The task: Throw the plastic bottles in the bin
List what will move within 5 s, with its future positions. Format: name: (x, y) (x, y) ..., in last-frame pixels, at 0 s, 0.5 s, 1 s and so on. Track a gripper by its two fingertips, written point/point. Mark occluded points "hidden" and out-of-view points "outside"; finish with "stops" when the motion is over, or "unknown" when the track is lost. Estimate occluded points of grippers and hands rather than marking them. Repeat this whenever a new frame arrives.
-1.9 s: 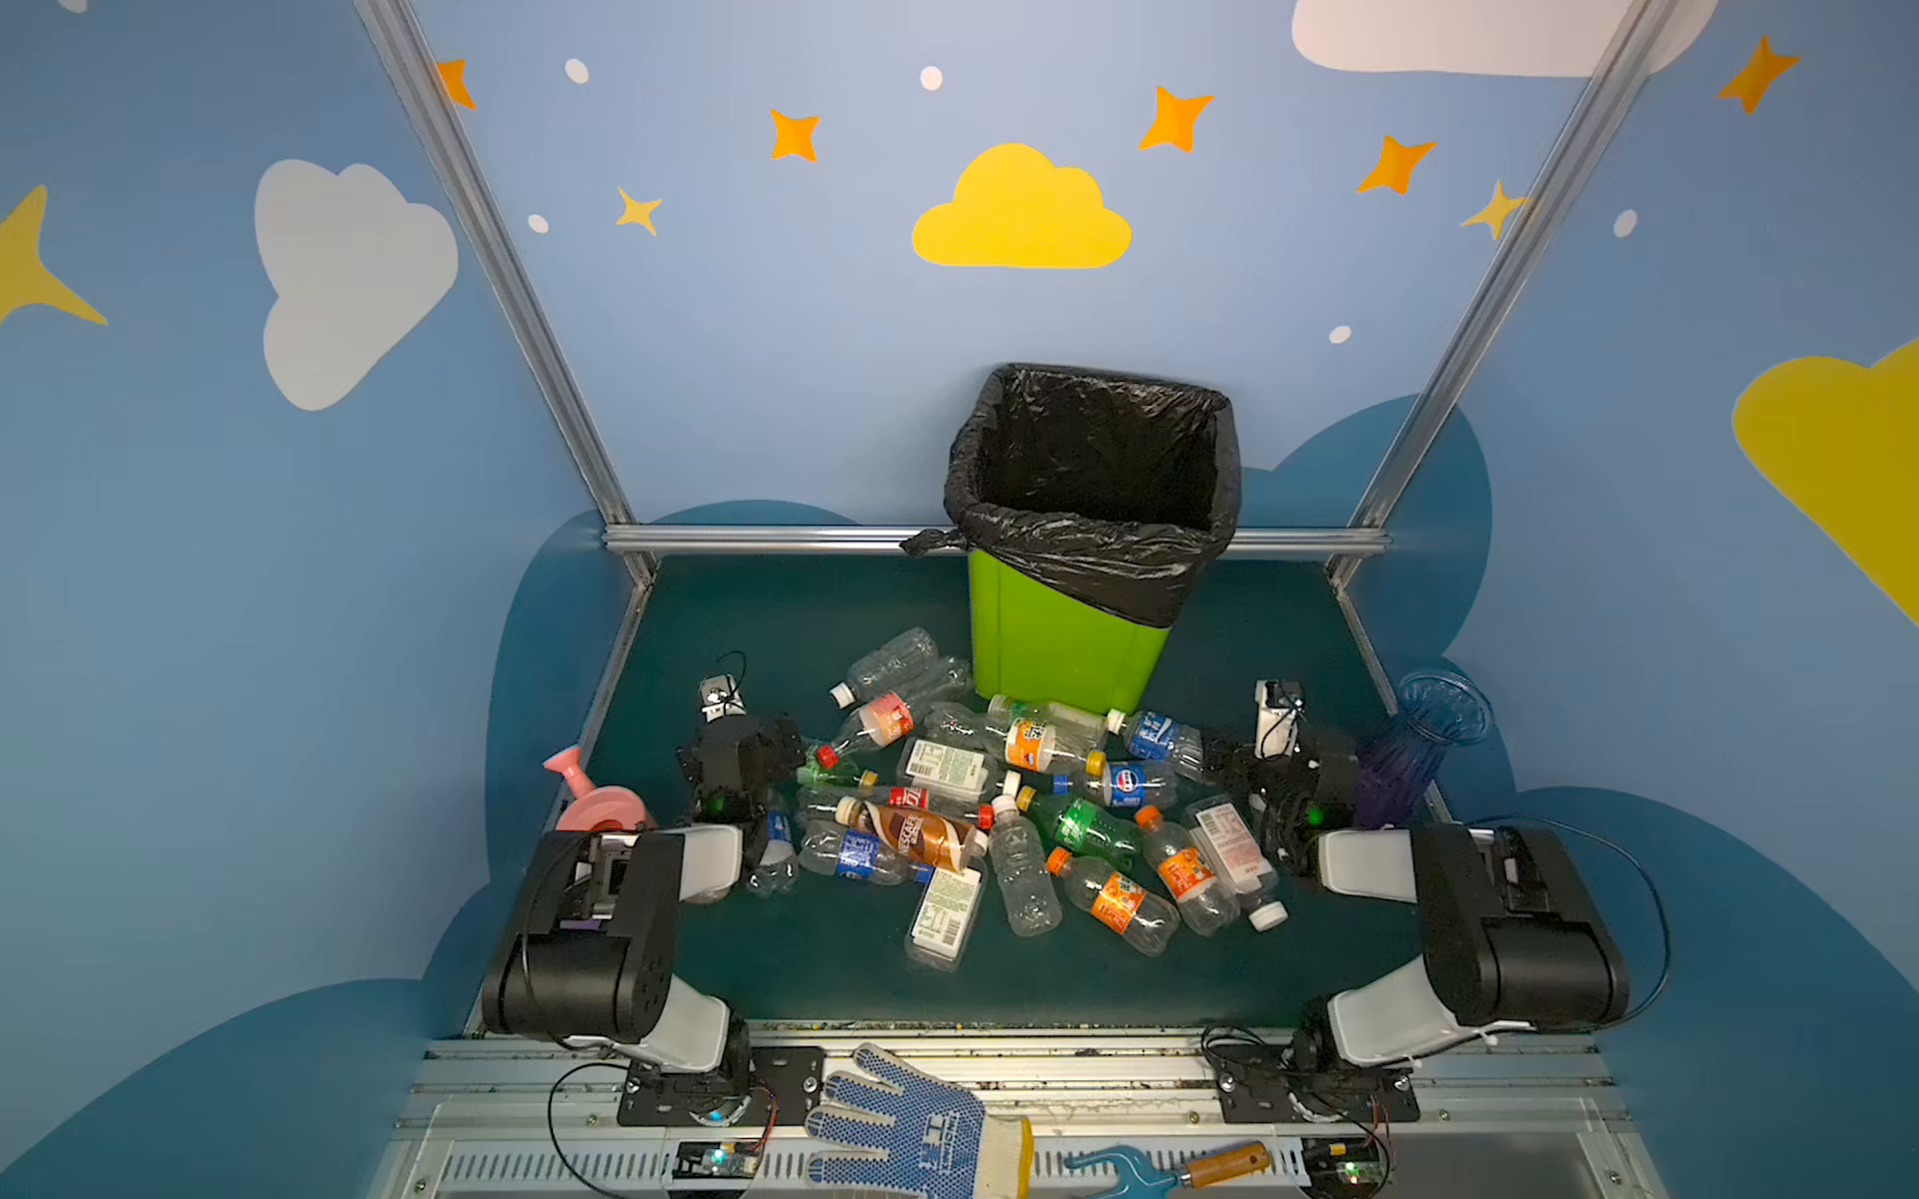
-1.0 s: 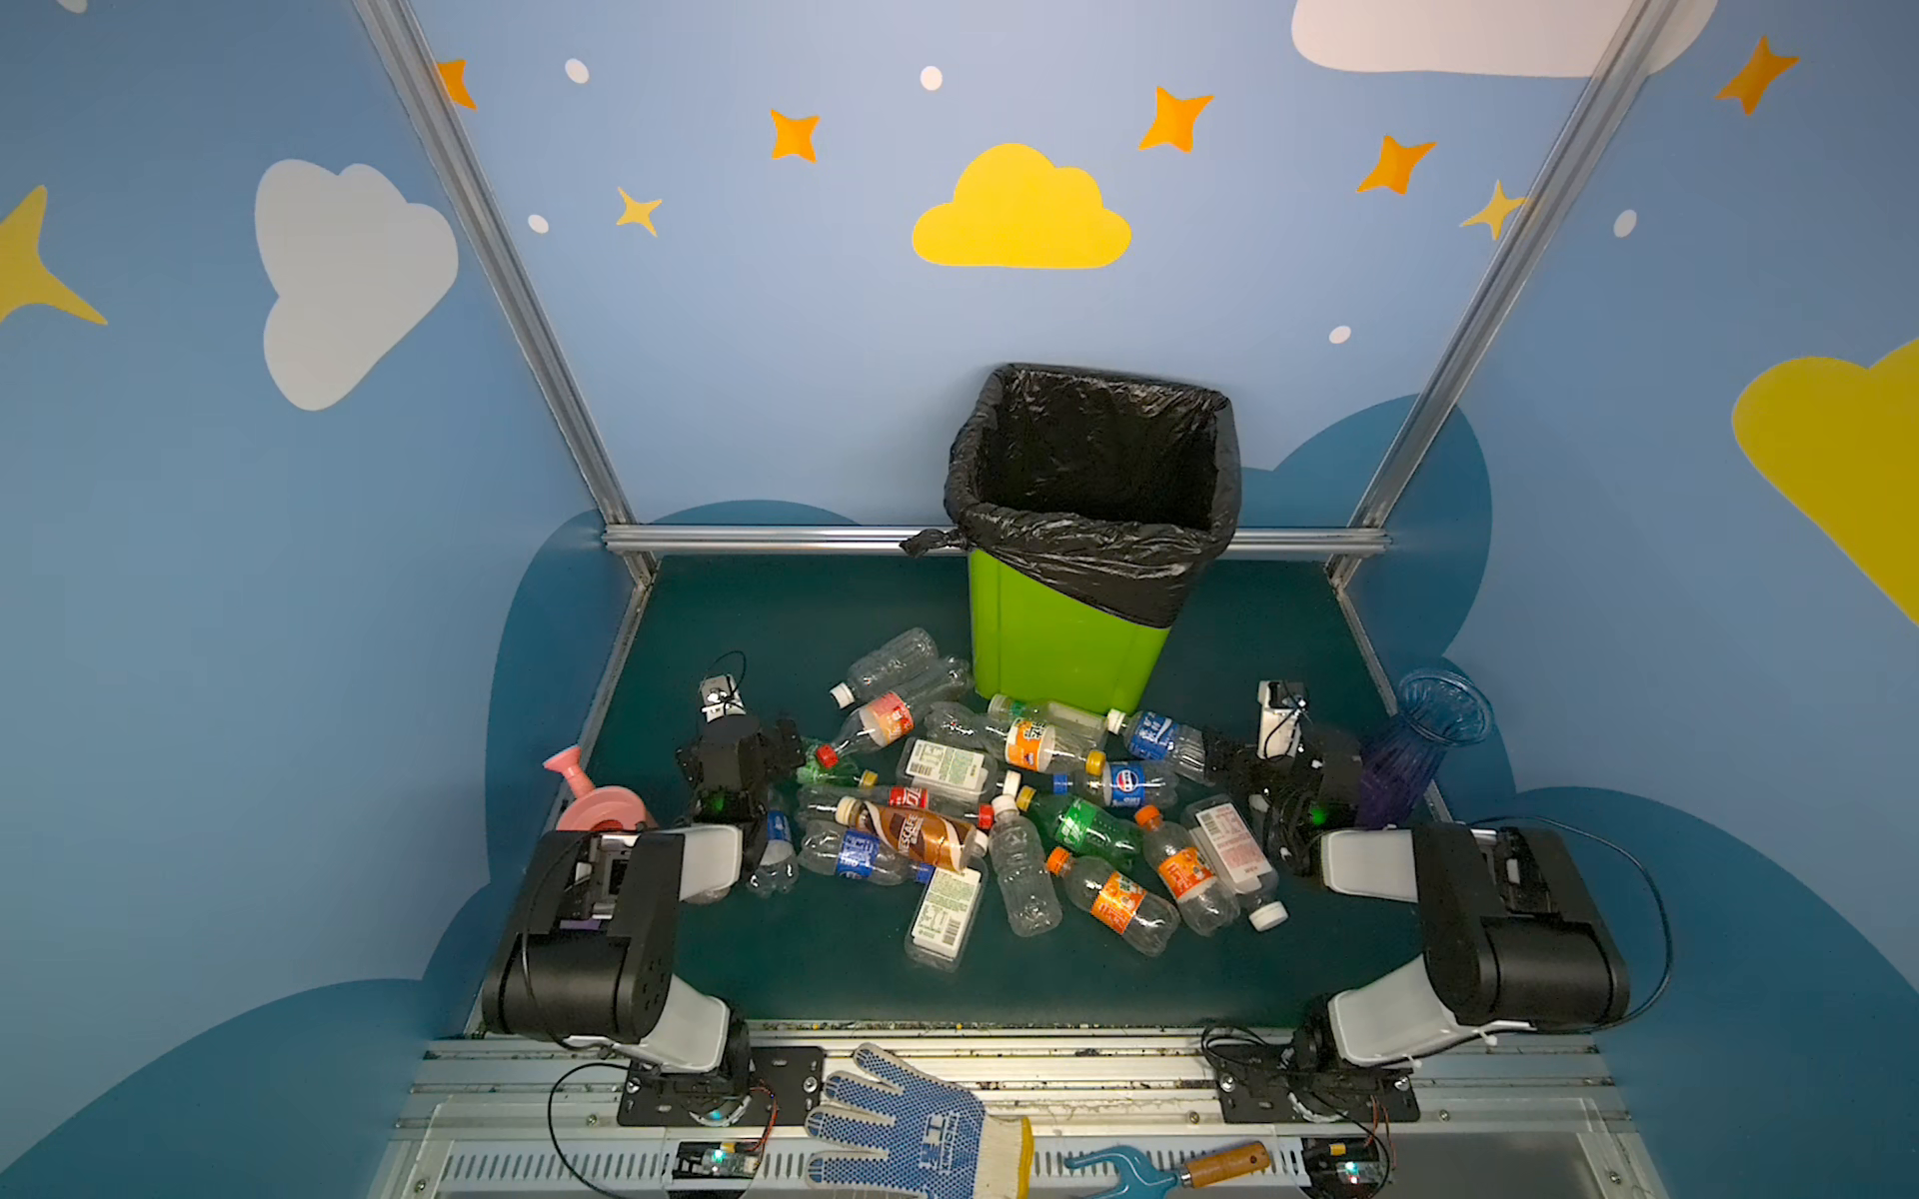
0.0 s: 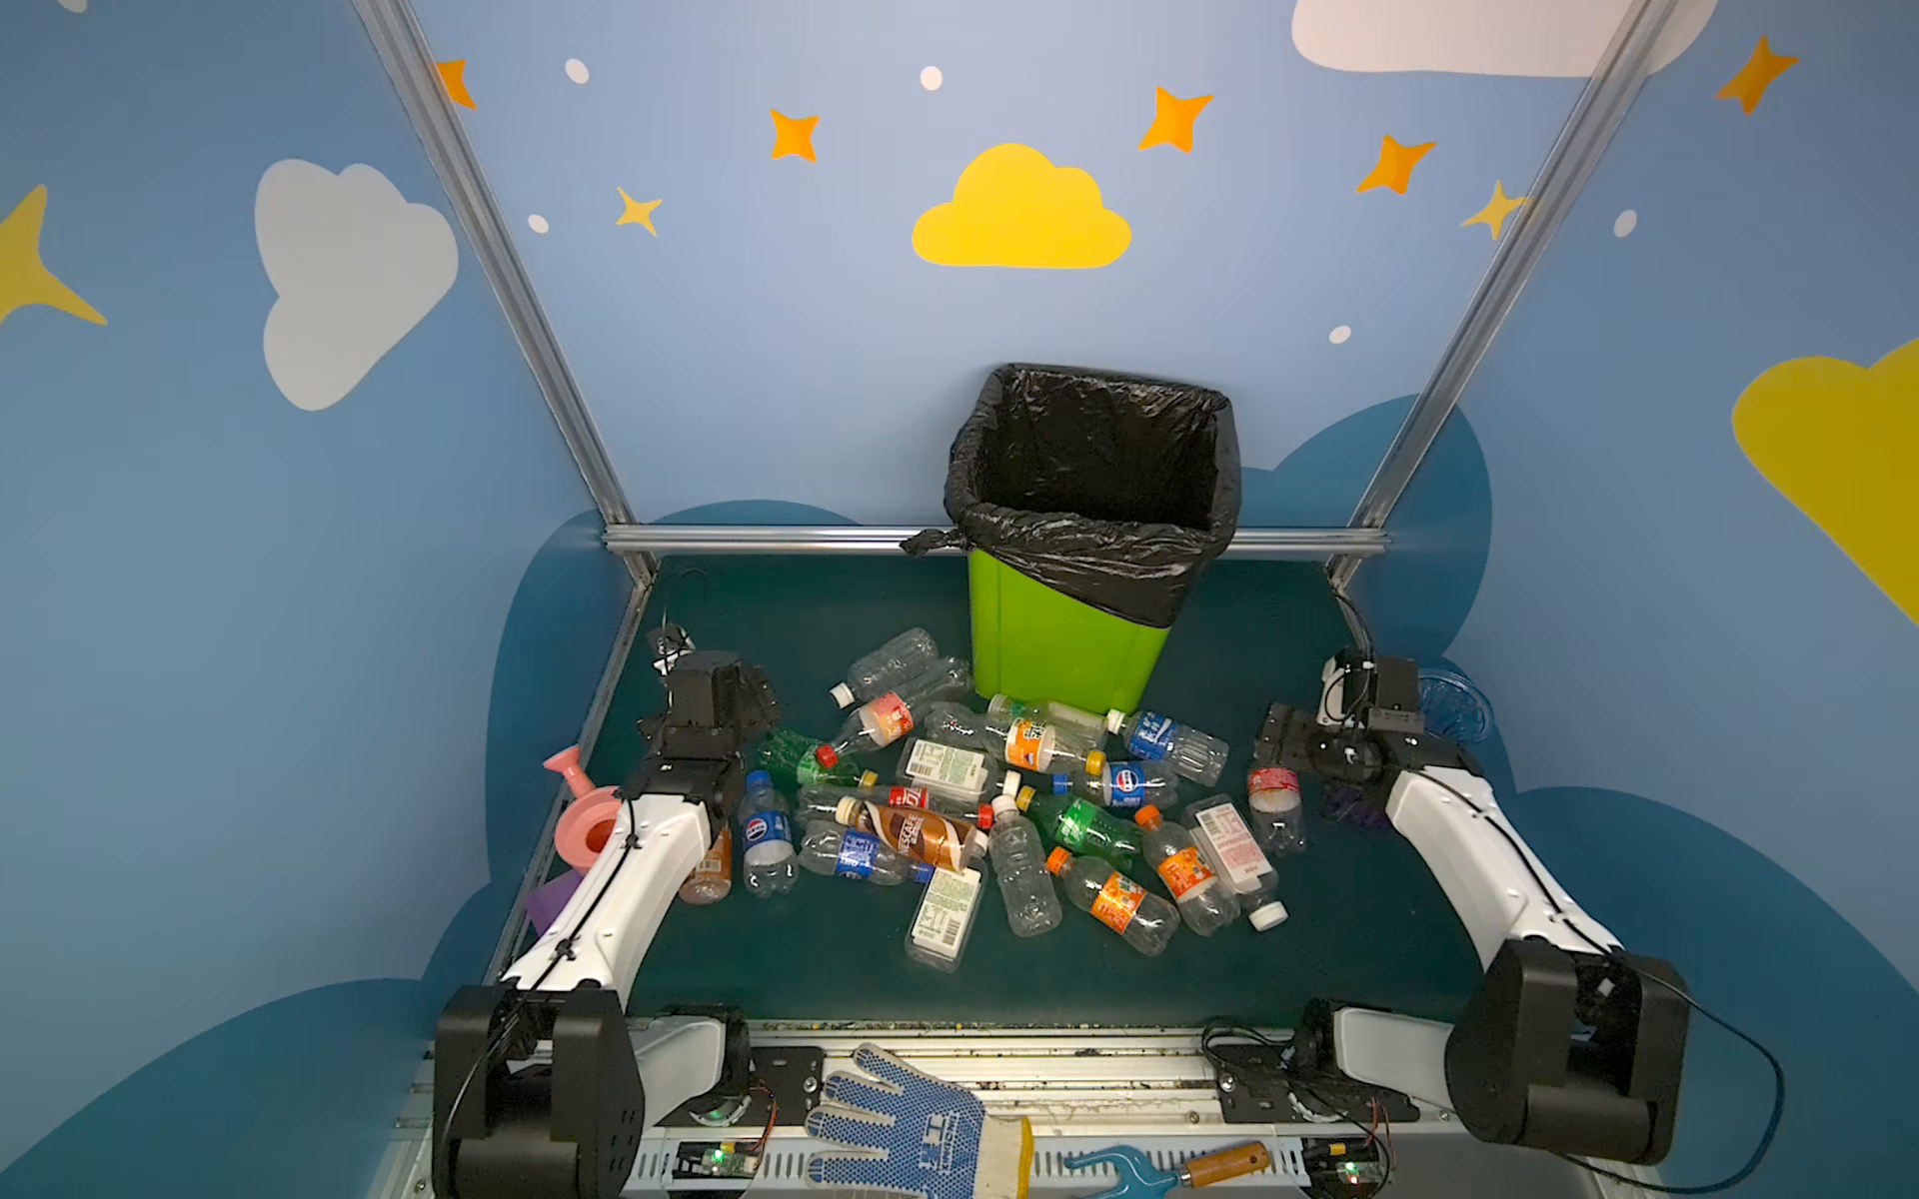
red-label bottle with yellow cap: (1274, 803) (1274, 803) (1268, 797) (1337, 631) (1296, 405) hidden hidden hidden hidden hidden hidden
left gripper: (651, 731)/(768, 701) (651, 737)/(768, 704) (651, 739)/(768, 706) (653, 746)/(766, 715) (659, 757)/(763, 727) (665, 766)/(759, 734) (668, 777)/(759, 746) (685, 791)/(775, 773) (694, 810)/(779, 795) (696, 826)/(772, 811) (699, 839)/(759, 821)
right gripper: (1259, 728)/(1322, 740) (1254, 757)/(1317, 767) (1247, 770)/(1302, 781) (1306, 637)/(1361, 647) (1258, 422)/(1321, 431) (1220, 402)/(1281, 415) (1269, 540)/(1327, 543) (1297, 627)/(1352, 620) (1309, 641)/(1363, 632) (1319, 645)/(1371, 636) (1325, 653)/(1379, 641)

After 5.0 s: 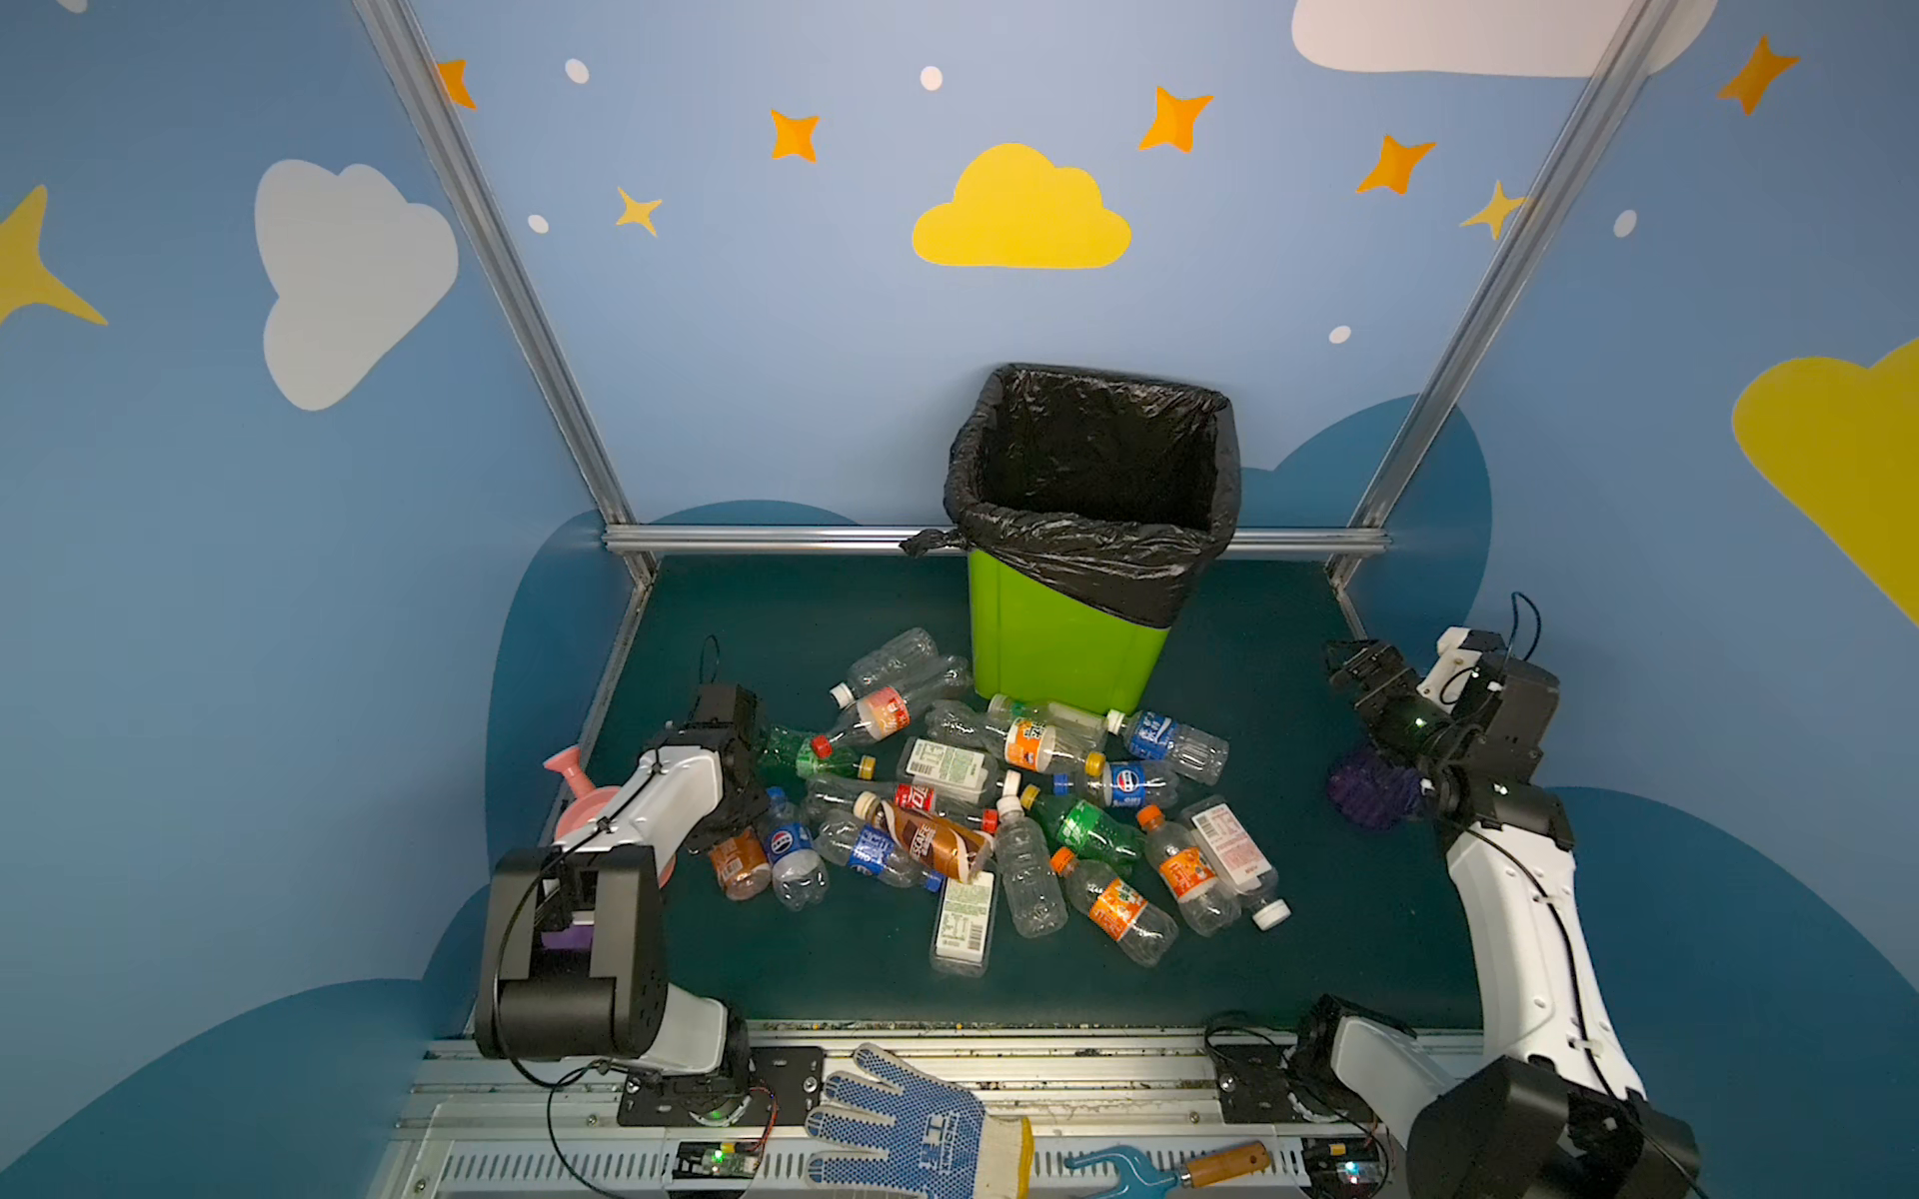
brown coffee bottle: (729, 845) (711, 773) (627, 495) (1074, 510) hidden hidden hidden hidden hidden hidden hidden
left gripper: (699, 839)/(759, 821) (681, 773)/(738, 740) (606, 513)/(636, 468) (945, 425)/(988, 398) (896, 532)/(951, 506) (749, 688)/(816, 659) (712, 763)/(791, 737) (713, 797)/(789, 778) (712, 807)/(782, 790) stops
right gripper: (1325, 653)/(1379, 641) (1331, 656)/(1385, 647) (1343, 659)/(1397, 650) (1333, 669)/(1390, 658) (1287, 693)/(1343, 685) (1231, 720)/(1286, 716) (1086, 781)/(1130, 763) (935, 830)/(972, 795) (909, 851)/(943, 811) stops

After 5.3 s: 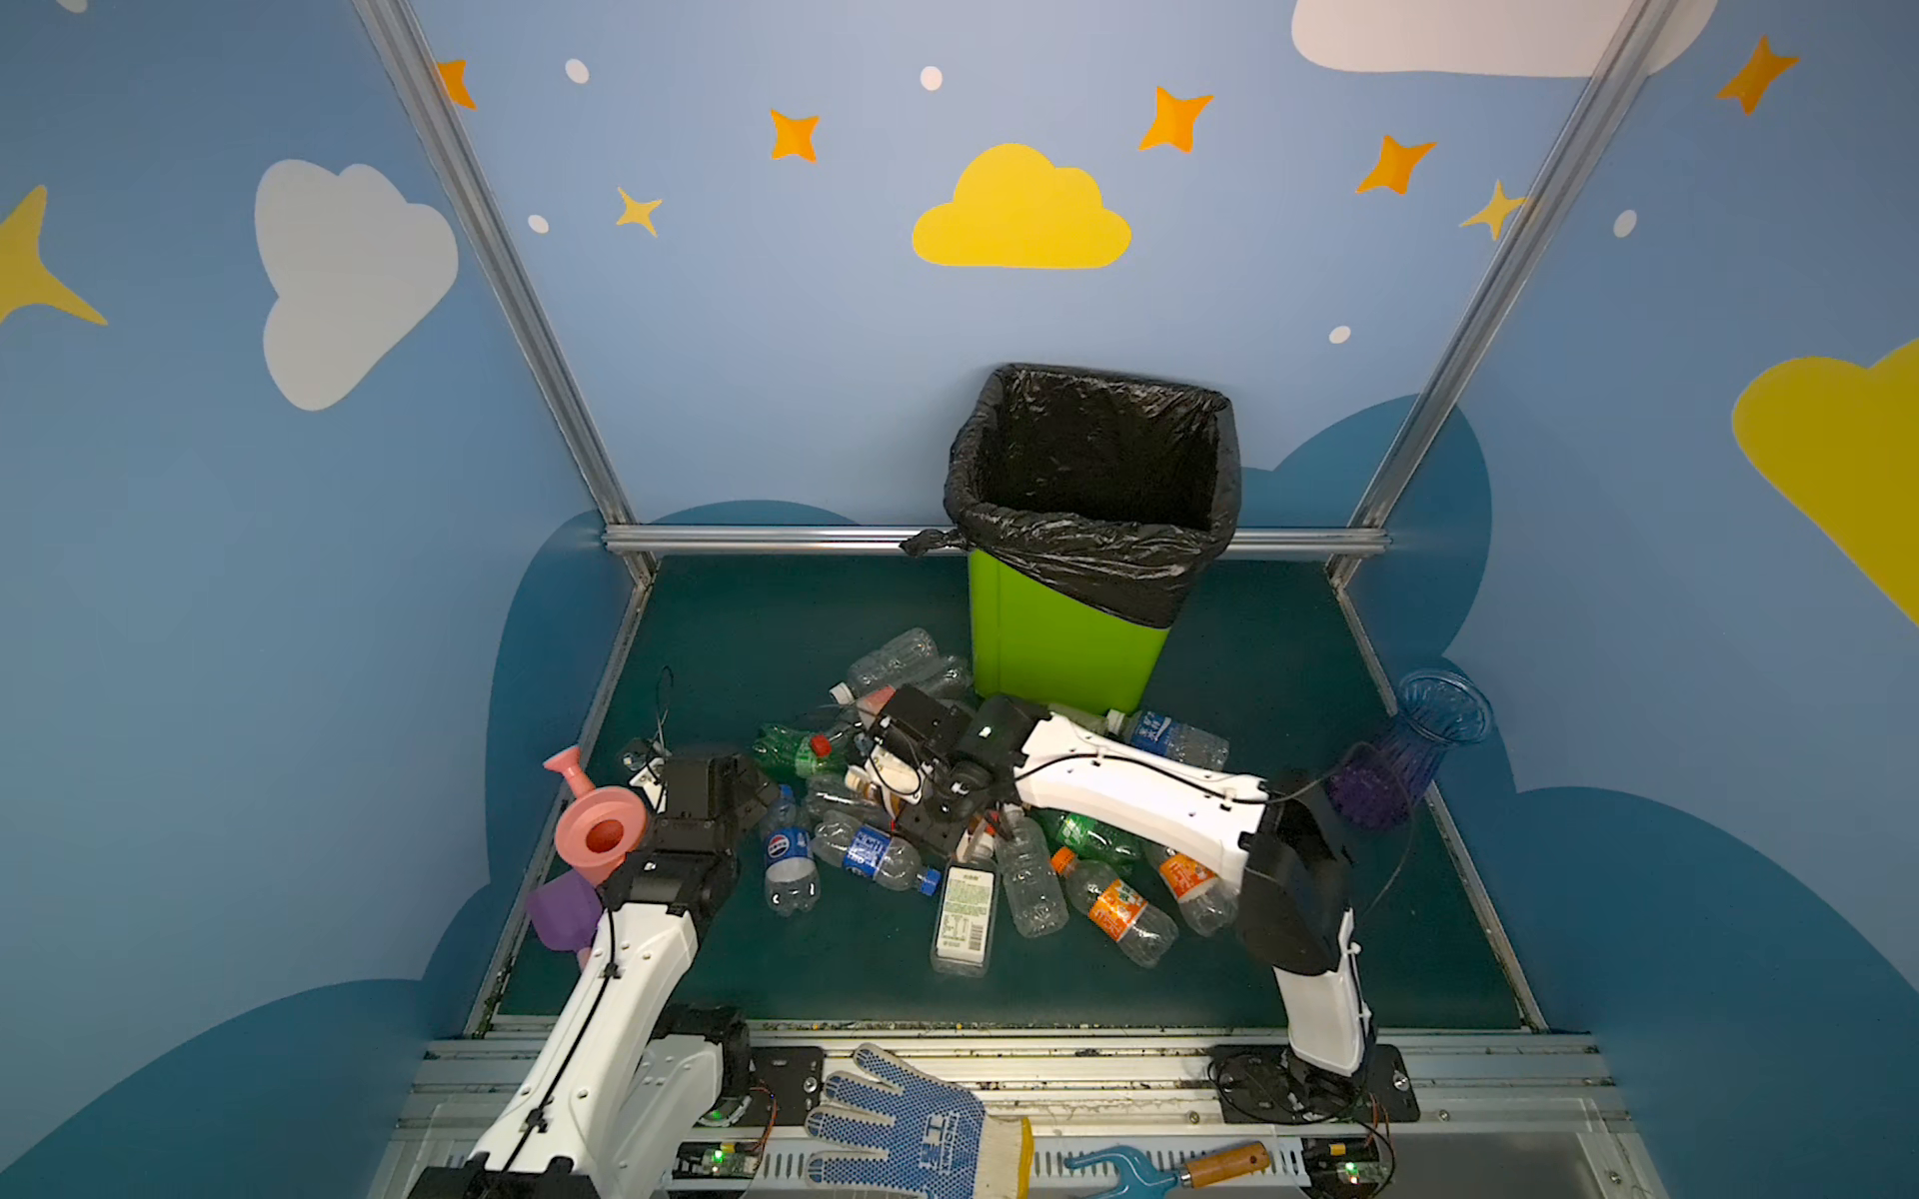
brown coffee bottle: (917, 812) (1178, 492) (1124, 411) hidden hidden hidden hidden hidden hidden hidden hidden
blue-capped water bottle: (789, 851) (789, 851) (789, 851) (789, 851) (789, 851) (789, 851) (789, 851) (789, 839) (717, 638) (882, 453) (1121, 507)
left gripper: (711, 809)/(777, 794) (711, 809)/(777, 794) (714, 812)/(779, 797) (725, 827)/(794, 812) (742, 842)/(810, 826) (752, 852)/(816, 835) (759, 854)/(819, 839) (762, 845)/(816, 830) (699, 665)/(744, 641) (839, 441)/(891, 411) (1003, 475)/(1060, 456)
right gripper: (906, 836)/(932, 794) (1133, 540)/(1223, 534) (1097, 438)/(1157, 432) (1176, 493)/(1242, 498) (1231, 592)/(1287, 603) (1242, 656)/(1295, 664) (1250, 683)/(1301, 689) (1259, 680)/(1310, 689) (1283, 680)/(1331, 686) (1297, 691)/(1346, 695) (1279, 697)/(1330, 701)

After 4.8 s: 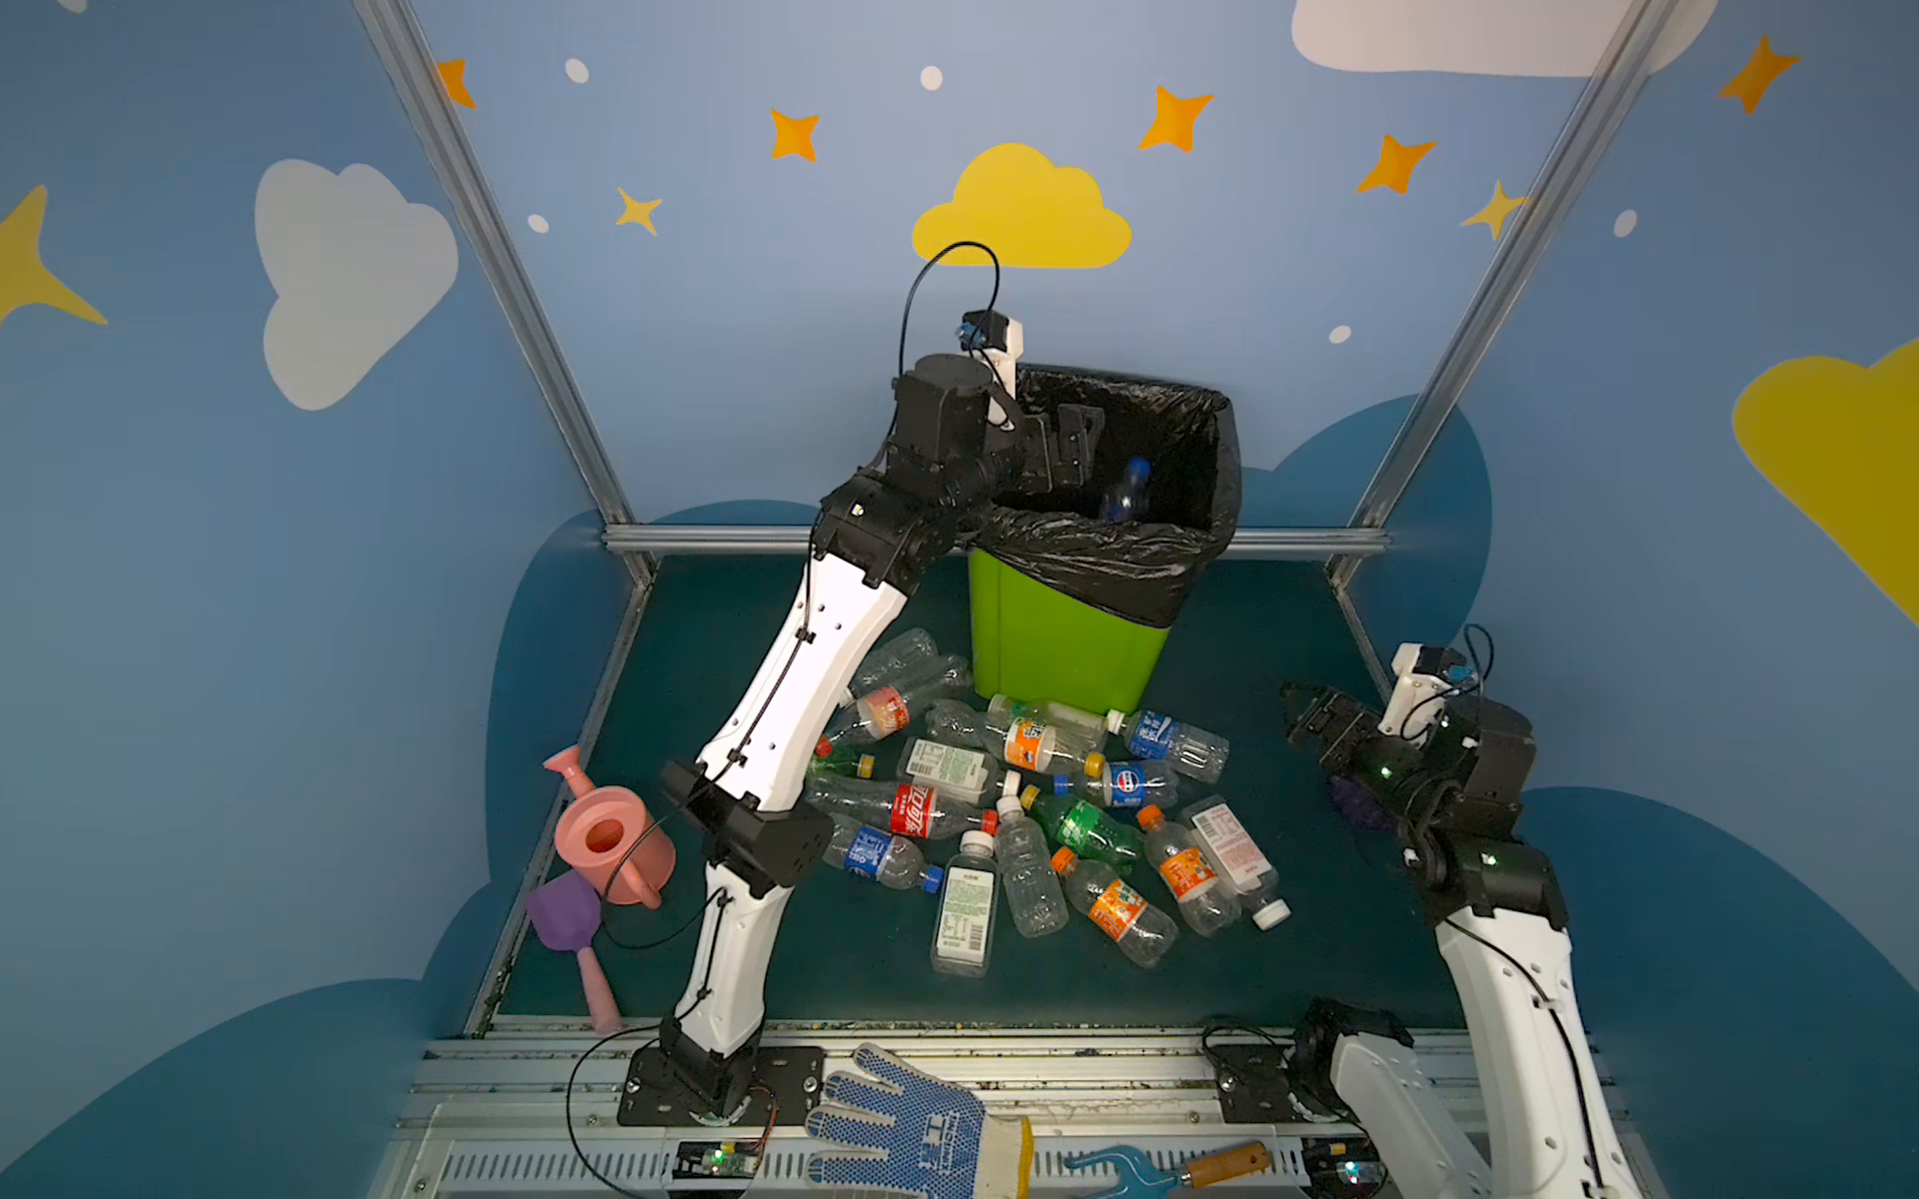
square bottle with white-green label: (965, 908) (965, 908) (965, 908) (965, 908) (967, 908) (972, 908) (971, 894) (926, 768) (792, 495) hidden hidden
left gripper: (1040, 429)/(1097, 411) (948, 546)/(1004, 525) (934, 782)/(999, 776) (949, 869)/(1038, 863) (944, 892)/(1036, 890) (942, 900)/(1017, 900) (941, 888)/(1004, 888) (894, 771)/(959, 761) (803, 510)/(866, 466) (995, 453)/(1072, 427) (956, 573)/(1022, 543)
right gripper: (1280, 689)/(1331, 695) (1277, 707)/(1328, 710) (1274, 714)/(1324, 716) (1271, 716)/(1319, 717) (1268, 716)/(1319, 719) (1269, 716)/(1319, 719) (1272, 716)/(1321, 719) (1277, 716)/(1327, 719) (1285, 717)/(1333, 719) (1279, 719)/(1329, 719) (1258, 742)/(1310, 741)

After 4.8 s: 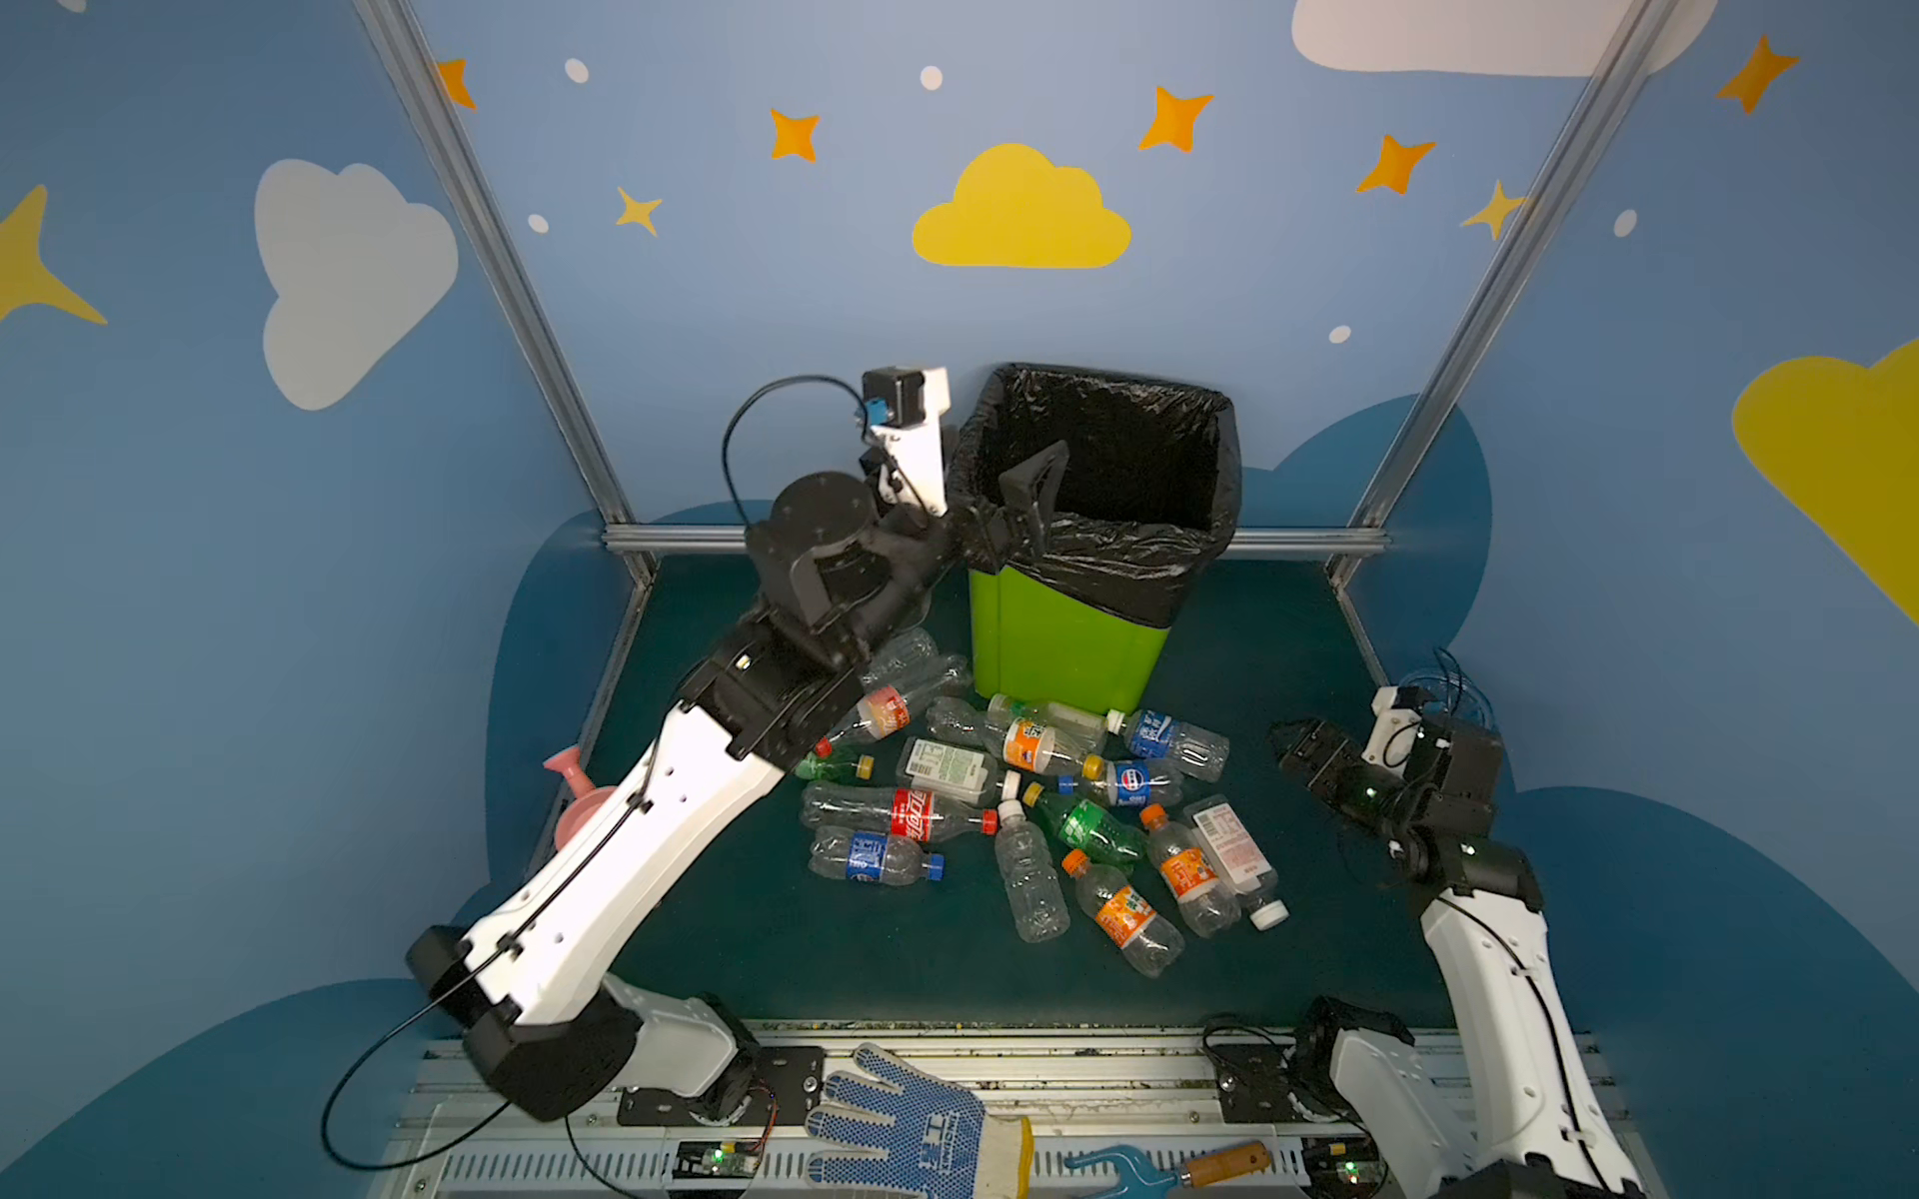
square bottle with pink label: (1235, 857) (1235, 857) (1235, 857) (1231, 857) (1235, 857) (1240, 855) (1291, 790) (1375, 682) (1458, 574) (1250, 368) hidden
left gripper: (989, 480)/(1064, 444) (906, 713)/(959, 692) (846, 749)/(903, 728) (831, 749)/(890, 728) (823, 751)/(883, 732) (820, 756)/(880, 738) (814, 763)/(874, 746) (806, 771)/(868, 755) (798, 779)/(861, 764) (792, 796)/(852, 781) (789, 814)/(843, 799)
right gripper: (1271, 725)/(1322, 725) (1238, 767)/(1292, 764) (1214, 818)/(1268, 800) (1206, 835)/(1266, 822) (1206, 849)/(1269, 839) (1208, 849)/(1271, 851) (1257, 779)/(1324, 796) (1338, 669)/(1412, 700) (1419, 559)/(1499, 603) (1240, 334)/(1305, 354) (1270, 410)/(1361, 417)

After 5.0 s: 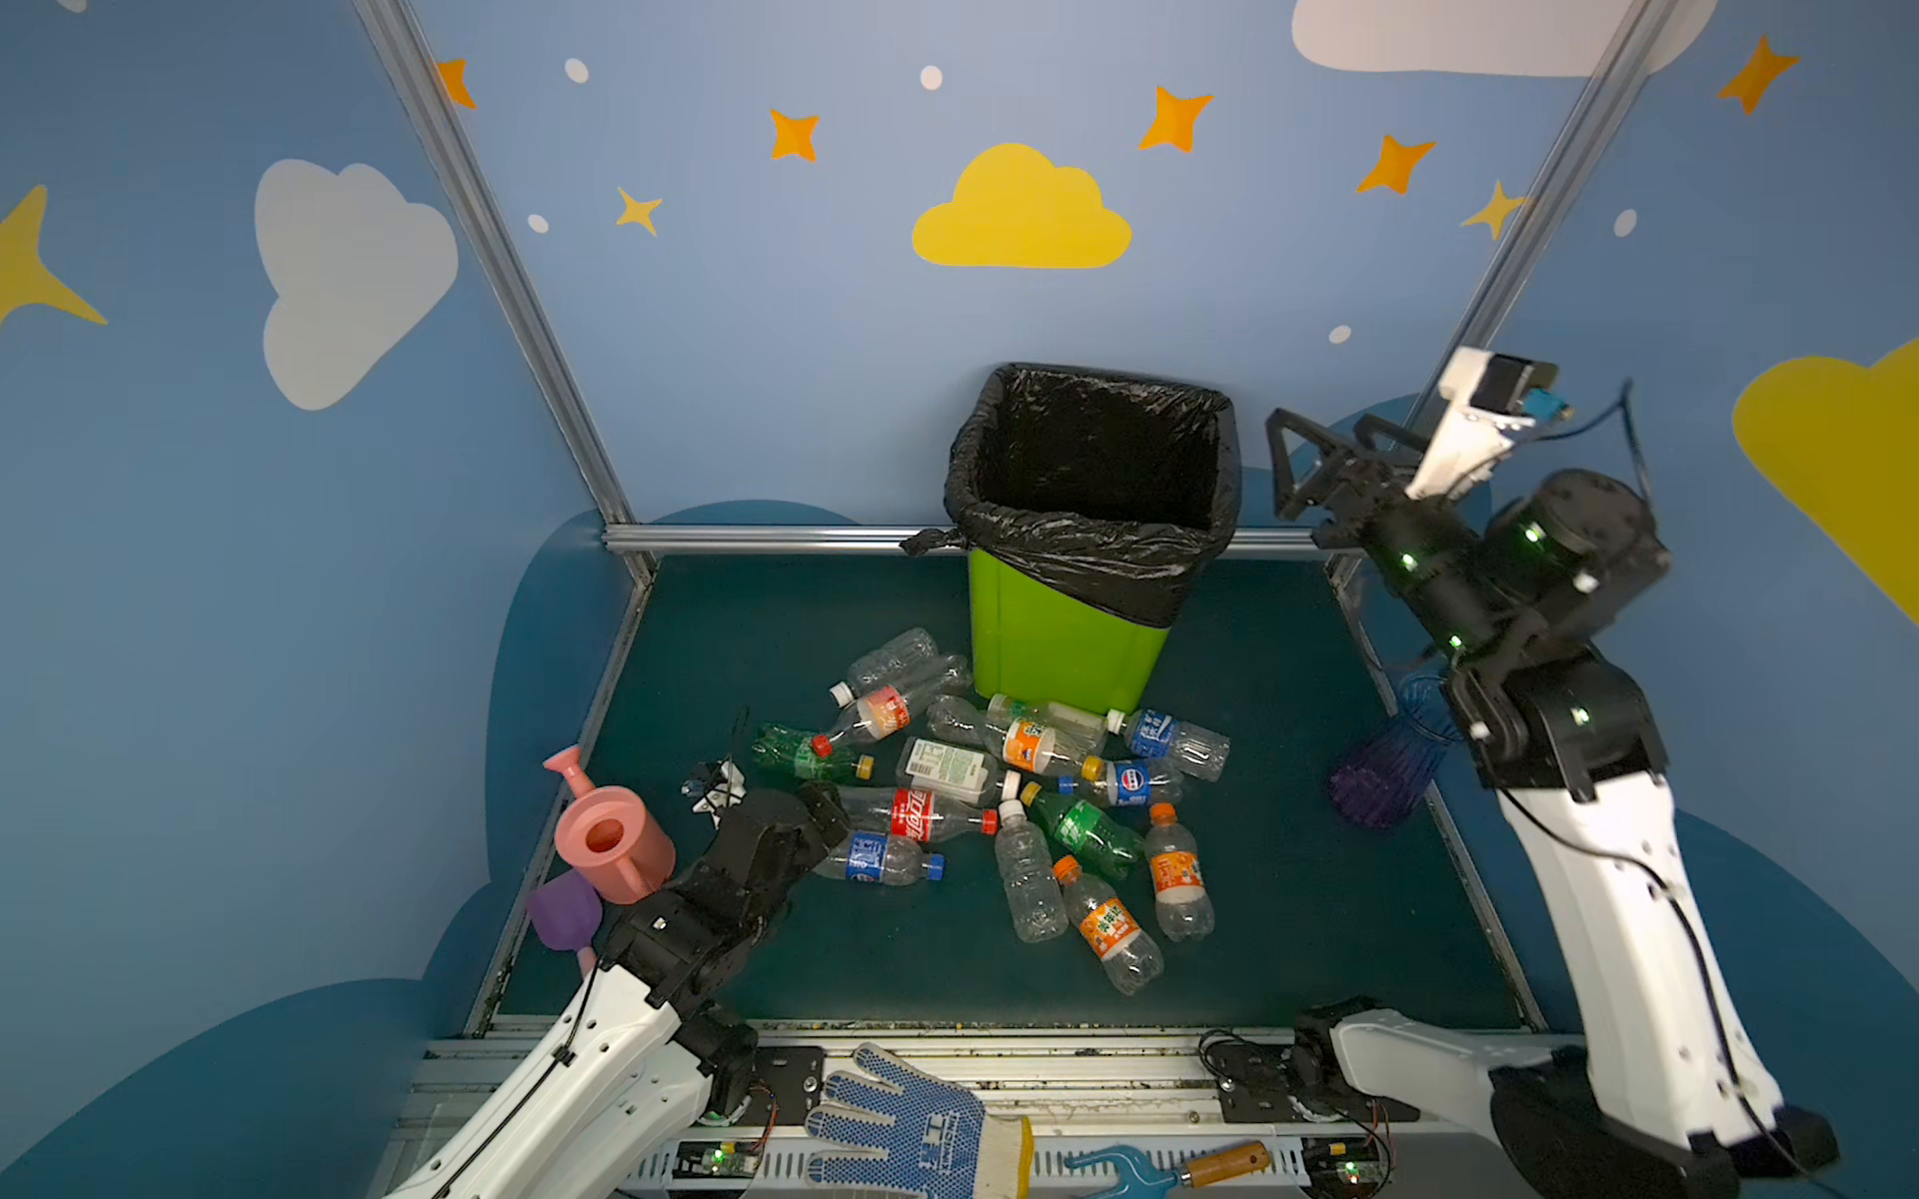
blue-label Pepsi bottle: (875, 857) (875, 857) (875, 857) (870, 861) (859, 869) (844, 879) (840, 884) (841, 887) (843, 885) (818, 825) (687, 501)
left gripper: (789, 815)/(843, 800) (827, 856)/(874, 823) (855, 876)/(895, 834) (864, 886)/(901, 840) (854, 896)/(894, 847) (834, 903)/(877, 853) (824, 904)/(873, 860) (817, 897)/(873, 865) (816, 891)/(871, 866) (795, 829)/(842, 800) (666, 513)/(708, 456)
right gripper: (1274, 417)/(1367, 423) (1274, 644)/(1334, 652) (1273, 741)/(1322, 746) (1271, 759)/(1322, 761) (1271, 764)/(1322, 764) (1271, 764)/(1322, 764) (1271, 764)/(1322, 764) (1271, 766)/(1322, 764) (1273, 767)/(1324, 766) (1279, 767)/(1330, 764) (1307, 761)/(1358, 752)

